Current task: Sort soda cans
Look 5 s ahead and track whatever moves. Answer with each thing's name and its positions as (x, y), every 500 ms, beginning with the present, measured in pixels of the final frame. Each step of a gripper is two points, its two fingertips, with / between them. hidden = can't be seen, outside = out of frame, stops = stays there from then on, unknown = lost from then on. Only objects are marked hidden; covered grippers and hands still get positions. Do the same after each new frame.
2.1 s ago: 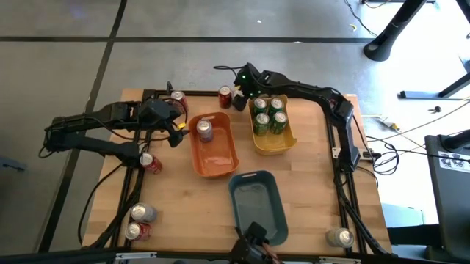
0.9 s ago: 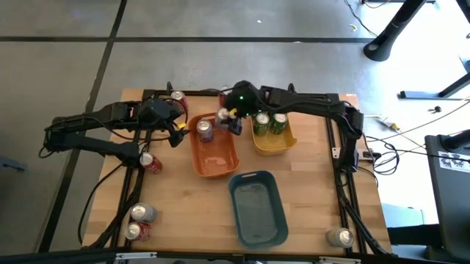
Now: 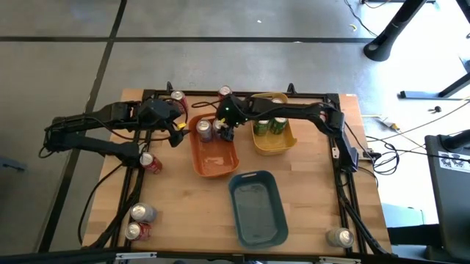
robot's right gripper: (218, 131)/(222, 120) (218, 132)/(222, 117) (235, 139)/(237, 122) (273, 172)/(276, 154) (299, 198)/(304, 179) (312, 218)/(317, 199) (332, 236)/(335, 216) (344, 250)/(346, 229) (346, 251)/(347, 230) (345, 250)/(346, 230) (337, 243)/(340, 227)

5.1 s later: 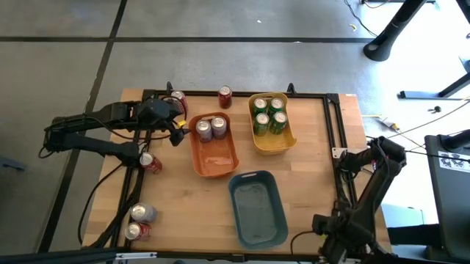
robot's left gripper: (182, 113)/(192, 129) (182, 113)/(192, 129) (183, 113)/(192, 129) (197, 119)/(202, 133) (209, 128)/(209, 129) (215, 137)/(215, 137) (203, 138)/(203, 138) (190, 130)/(190, 130) stops
robot's right gripper: (336, 240)/(338, 223) (313, 224)/(317, 207) (281, 183)/(284, 168) (245, 144)/(247, 128) (229, 140)/(230, 125) (226, 142)/(226, 126) (221, 145)/(221, 130) (219, 144)/(221, 131) (215, 145)/(218, 132) (217, 145)/(220, 129) (221, 143)/(224, 127)

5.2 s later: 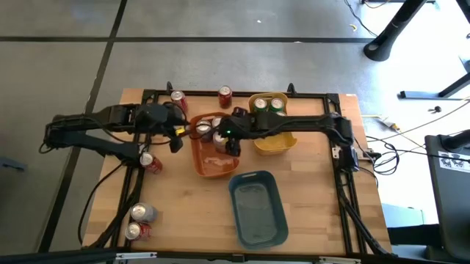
silver soda can: (144, 213) (144, 213) (144, 213) (144, 213) (144, 213) (144, 213) (144, 213) (144, 213) (144, 213) (147, 209) (156, 201)
robot's left gripper: (191, 124)/(193, 130) (198, 140)/(197, 156) (184, 173)/(181, 190) (159, 183)/(162, 197) (159, 180)/(162, 195) (151, 189)/(154, 205) (143, 198)/(150, 212) (135, 202)/(143, 216) (135, 204)/(143, 219) (139, 204)/(146, 219) (141, 203)/(146, 217)
robot's right gripper: (226, 142)/(229, 125) (242, 159)/(243, 141) (255, 160)/(259, 142) (250, 165)/(255, 146) (249, 168)/(254, 150) stops

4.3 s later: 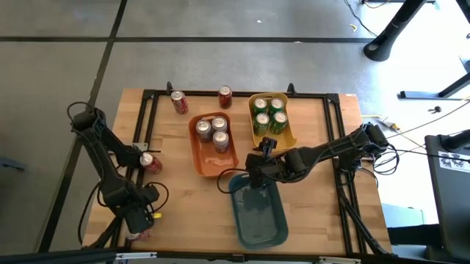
silver soda can: (144, 213) (152, 204) (161, 196) (175, 182) (197, 158) (210, 143) stops
robot's left gripper: (138, 204)/(145, 219) (140, 204)/(146, 218) (144, 194)/(148, 208) (171, 171)/(174, 187) (192, 141)/(195, 156) (199, 135)/(201, 149) (203, 138)/(205, 151) (206, 136)/(209, 151) (203, 127)/(206, 143) (185, 90)/(194, 106) (179, 87)/(191, 102)
robot's right gripper: (249, 168)/(254, 150) (249, 168)/(254, 150) (249, 168)/(254, 150) (251, 168)/(256, 150) (253, 164)/(256, 145) (258, 153)/(261, 136) stops

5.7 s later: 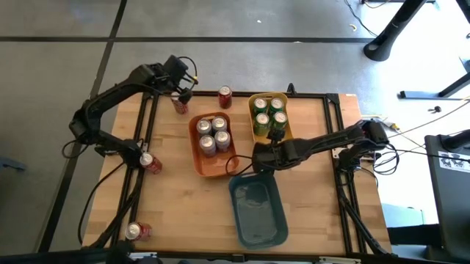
pink soda can: (179, 102) (179, 102) (179, 102) (179, 102) (183, 106) (192, 116) (201, 126) (214, 142) (231, 164) (248, 184) (254, 190)
robot's left gripper: (169, 81)/(184, 92) (169, 85)/(184, 95) (171, 91)/(185, 99) (173, 96)/(186, 103) (176, 95)/(187, 102) (173, 91)/(185, 98) (184, 105)/(192, 115) (206, 131)/(209, 145) (223, 156)/(225, 172) (241, 169)/(242, 186) (249, 175)/(250, 192)
robot's right gripper: (262, 155)/(267, 138) (263, 150)/(269, 133) (263, 150)/(269, 133) (263, 150)/(269, 133) (269, 152)/(275, 136) (272, 154)/(278, 137) (275, 167)/(282, 150) (279, 180)/(288, 163) (281, 186)/(289, 168) (281, 185)/(289, 168) (286, 182)/(294, 165)

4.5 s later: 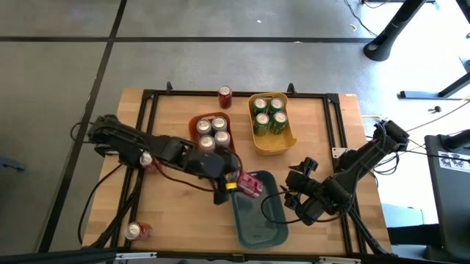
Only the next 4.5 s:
pink soda can: (248, 184) (254, 190) (258, 191) (260, 189) stops
robot's left gripper: (241, 169)/(242, 186) (249, 175)/(250, 192) (253, 176)/(255, 191) (256, 175)/(257, 191) (258, 175)/(260, 191) (263, 173)/(265, 191) (266, 173)/(268, 192) (249, 168)/(252, 188) (210, 159)/(214, 178) (210, 164)/(211, 176)

